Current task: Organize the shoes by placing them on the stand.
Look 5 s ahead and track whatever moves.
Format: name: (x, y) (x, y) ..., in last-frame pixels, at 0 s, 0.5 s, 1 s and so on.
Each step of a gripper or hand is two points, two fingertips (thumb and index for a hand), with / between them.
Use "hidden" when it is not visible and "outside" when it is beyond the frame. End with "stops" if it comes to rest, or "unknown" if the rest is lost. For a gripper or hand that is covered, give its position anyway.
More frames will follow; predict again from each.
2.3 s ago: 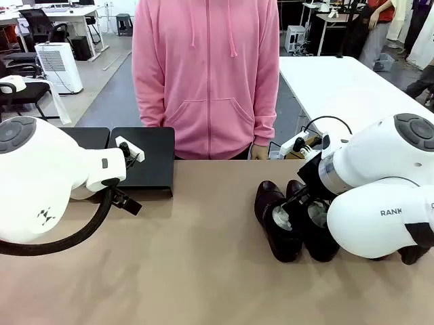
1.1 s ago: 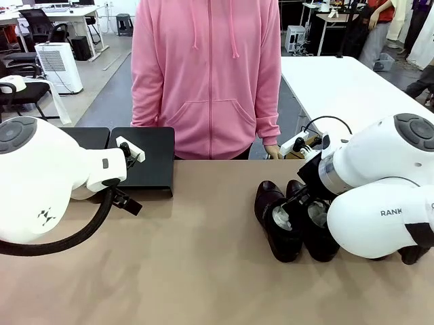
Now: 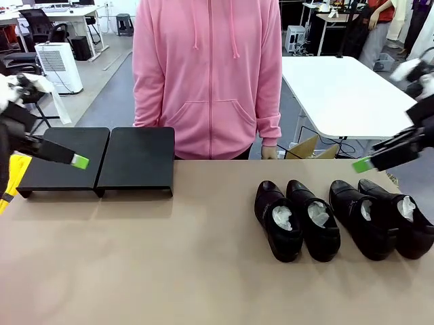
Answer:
black lace-up leather shoe: (363, 220) (363, 220) (363, 220) (353, 194) (309, 142) (270, 111) (249, 105) (231, 96) (232, 94) (233, 92) (238, 89)
wooden shoe brush: hidden hidden hidden hidden hidden hidden hidden (210, 85) (214, 87) (218, 88) (220, 89)
hand on the left: outside outside outside outside outside outside outside (206, 76)/(211, 74) (211, 78)/(217, 76) (216, 79)/(222, 78) (217, 81)/(224, 80)
hand on the right: (264, 160)/(271, 165) (302, 151)/(309, 148) (333, 191)/(357, 185) (327, 179)/(349, 179) (288, 131)/(298, 144) (255, 101)/(258, 121) (240, 95)/(243, 115) (247, 89)/(233, 112) (249, 89)/(234, 109) (252, 88)/(236, 107) (256, 88)/(238, 104)
robot's left gripper: (86, 165)/(63, 158) (63, 152)/(40, 147) stops
robot's right gripper: (374, 152)/(353, 166) outside/(422, 151) outside outside outside/(422, 148) (388, 138)/(357, 146) (357, 177)/(316, 179) (356, 179)/(315, 180) (322, 196)/(287, 197) (310, 202)/(291, 202) (309, 215)/(290, 214)

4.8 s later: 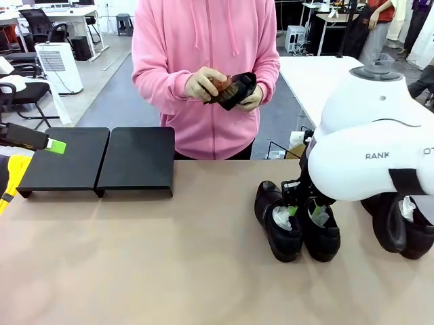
black leather shoe with strap: (279, 221) (279, 221) (279, 221) (279, 221) (279, 221) (269, 218) (246, 208) (195, 238) (171, 246) (166, 249) (166, 251)
black lace-up leather shoe: (234, 91) (242, 88) (244, 85) (239, 83) (237, 93) (238, 106) (238, 112) (237, 112) (240, 109) (242, 103) (244, 96)
wooden shoe brush: (221, 89) (223, 84) (230, 72) (228, 66) (221, 73) (223, 87) (230, 95) (230, 98) (234, 93) (233, 89) (230, 87)
hand on the left: (218, 81)/(226, 79) (221, 76)/(229, 74) (229, 64)/(238, 60) (226, 58)/(235, 53) (220, 66)/(229, 66) (224, 80)/(234, 85) (233, 87)/(246, 91) (233, 89)/(245, 93) (237, 83)/(249, 85) (233, 81)/(244, 81) (228, 79)/(237, 78)
hand on the right: (254, 88)/(237, 105) (259, 90)/(240, 104) (254, 94)/(241, 105) (246, 97)/(241, 104) (252, 99)/(252, 108) (258, 104)/(262, 109) (254, 103)/(259, 107) (253, 99)/(259, 106) (251, 92)/(261, 107) (252, 89)/(262, 106) (255, 88)/(263, 104)
robot's right gripper: (310, 212)/(291, 212) (307, 213)/(288, 212) (302, 216)/(284, 216) (300, 222)/(282, 221) (296, 226)/(285, 226) (295, 227)/(294, 227) (271, 211)/(270, 211) (212, 249)/(211, 249) (183, 248)/(181, 248) (186, 259)/(173, 259) (196, 248)/(165, 244)

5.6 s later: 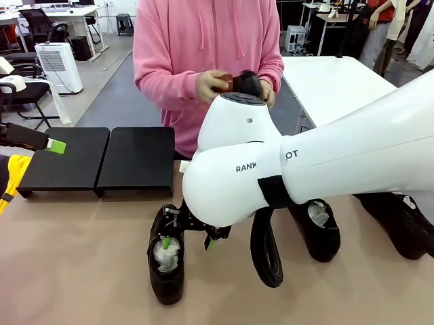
black lace-up leather shoe: (247, 88) (256, 83) (265, 78) (272, 75) (277, 77) (283, 79) (283, 81) (272, 85) (272, 89) (284, 89) (285, 88)
wooden shoe brush: (227, 83) (235, 77) (244, 70) (248, 68) (246, 73) (244, 78) (243, 79) (251, 73) (255, 75) (246, 89) (244, 90)
hand on the left: (222, 77)/(229, 74) (231, 71)/(239, 68) (241, 66)/(250, 62) (246, 64)/(256, 60) (244, 67)/(254, 64) (242, 70)/(252, 68) (243, 72)/(253, 70) (253, 65)/(264, 63) (259, 66)/(270, 63) (249, 81)/(259, 81) (246, 83)/(256, 83)
hand on the right: (258, 86)/(264, 102) (254, 85)/(259, 101) (250, 84)/(254, 99) (252, 82)/(253, 99) (262, 77)/(259, 100) (272, 73)/(266, 101) (277, 72)/(269, 105) (275, 74)/(267, 111) (275, 76)/(273, 112) (273, 78)/(284, 111) (274, 78)/(279, 110)
robot's left gripper: (62, 149)/(39, 146) (62, 149)/(39, 146) (117, 158)/(90, 149) (148, 216)/(112, 205) (154, 225)/(118, 214) (191, 269)/(146, 267) (210, 240)/(167, 246) (211, 243)/(172, 246) (209, 245)/(170, 247) (205, 249)/(169, 253) (198, 254)/(178, 256)
robot's right gripper: (205, 248)/(166, 245) (204, 248)/(166, 244) (240, 225)/(203, 213) (293, 210)/(257, 190) (299, 220)/(263, 199) stops

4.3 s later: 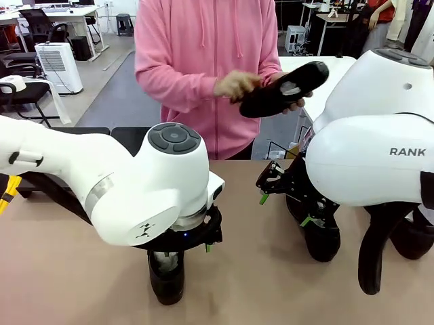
black leather shoe with strap: (166, 254) (166, 254) (167, 254) (164, 256) (141, 243) (97, 203) (52, 163) (41, 155) (41, 153) (41, 144) (37, 144)
black lace-up leather shoe: (283, 89) (284, 88) (286, 87) (286, 85) (285, 82) (284, 83) (284, 84) (281, 90) (279, 96) (283, 97) (293, 96)
wooden shoe brush: (247, 89) (244, 89) (242, 90) (244, 87) (251, 81) (254, 78) (257, 74) (256, 82) (254, 90) (253, 90) (243, 95)
hand on the left: (250, 81)/(260, 80) (247, 82)/(257, 82) (244, 84)/(254, 85) (246, 79)/(256, 84) (252, 71)/(262, 78) (253, 68)/(264, 71) (255, 66)/(266, 64) (257, 72)/(268, 71) (258, 80)/(269, 79) (256, 81)/(267, 80) (243, 85)/(253, 85)
hand on the right: (273, 79)/(285, 112) (274, 78)/(281, 110) (274, 78)/(276, 109) (271, 78)/(270, 110) (267, 79)/(264, 110) (268, 77)/(262, 104) (268, 75)/(261, 99) (271, 78)/(272, 106) (273, 82)/(284, 114) (276, 82)/(286, 116) (284, 81)/(292, 113)
robot's left gripper: (208, 248)/(170, 251) (202, 251)/(175, 254) (190, 257)/(182, 258) (185, 258)/(184, 258) (142, 237)/(140, 237) (56, 153)/(54, 152) (53, 154)/(51, 154) (55, 155)/(53, 155) (54, 154)/(52, 154) (53, 146)/(52, 146) (50, 149)/(48, 148)

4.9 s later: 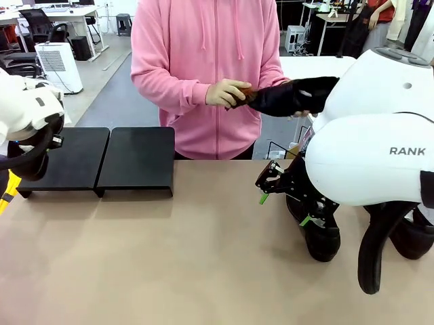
black leather shoe with strap: (36, 143) (42, 148) (44, 152) stops
black lace-up leather shoe: (296, 97) (278, 93) (274, 93) (277, 103) (274, 105) hidden hidden hidden hidden (359, 222) (359, 222)
wooden shoe brush: (241, 97) (251, 88) (255, 85) (217, 90) (201, 99) (203, 106) (208, 111) (209, 114) (210, 117) (207, 118) (197, 117)
hand on the left: (241, 87)/(251, 85) (253, 77)/(261, 84) (256, 73)/(262, 84) (217, 78)/(221, 90) (202, 88)/(204, 102) (204, 96)/(206, 110) (211, 101)/(210, 116) (212, 104)/(210, 120) (214, 108)/(211, 124) (210, 109)/(207, 125) (199, 107)/(199, 123)
hand on the right: (286, 82)/(296, 115) (276, 78)/(276, 107) (270, 77)/(264, 105) (278, 80)/(262, 111) (271, 83)/(261, 112) outside outside outside outside outside (254, 155)/(258, 159)
robot's left gripper: (47, 147)/(45, 147) (57, 154)/(55, 154) (54, 153)/(52, 152) (59, 156)/(45, 153) (61, 148)/(37, 144) (63, 154)/(39, 149) (63, 153)/(40, 148) (60, 123)/(33, 120) (114, 176)/(92, 172) (80, 153)/(59, 148) (86, 169)/(66, 163)

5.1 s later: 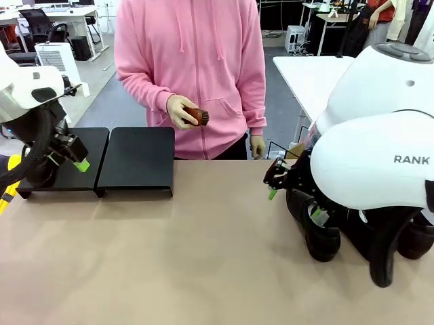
black lace-up leather shoe: (398, 219) (398, 219) (398, 219) (398, 219) (369, 196) (296, 139) (254, 112) (232, 106) (235, 98) (239, 95) (242, 93)
wooden shoe brush: (195, 116) (201, 116) (206, 117) (202, 120) (198, 120) (196, 118) (198, 108) (204, 93) (224, 85) (230, 78) (237, 75)
hand on the left: (197, 107)/(197, 123) (203, 106)/(204, 122) (210, 108)/(208, 123) (206, 111)/(201, 127) (201, 112)/(195, 128) (198, 109)/(196, 125) (200, 99)/(198, 115) (205, 84)/(202, 100) (233, 73)/(226, 87) (242, 67)/(233, 80) (248, 65)/(239, 77)
hand on the right: (254, 155)/(258, 159) (253, 154)/(257, 159) outside outside outside (252, 102)/(258, 123) (245, 97)/(248, 122) (233, 91)/(231, 120) (246, 84)/(235, 115) (253, 83)/(242, 113) (258, 81)/(245, 112)
robot's right gripper: (308, 216)/(270, 197) (333, 197)/(294, 184) (329, 197)/(291, 184) (331, 207)/(291, 195) (336, 217)/(294, 206) (330, 218)/(289, 210) (319, 213)/(281, 211) (315, 214)/(280, 215) (311, 225)/(279, 225) (304, 229)/(287, 229) (296, 229)/(295, 229)

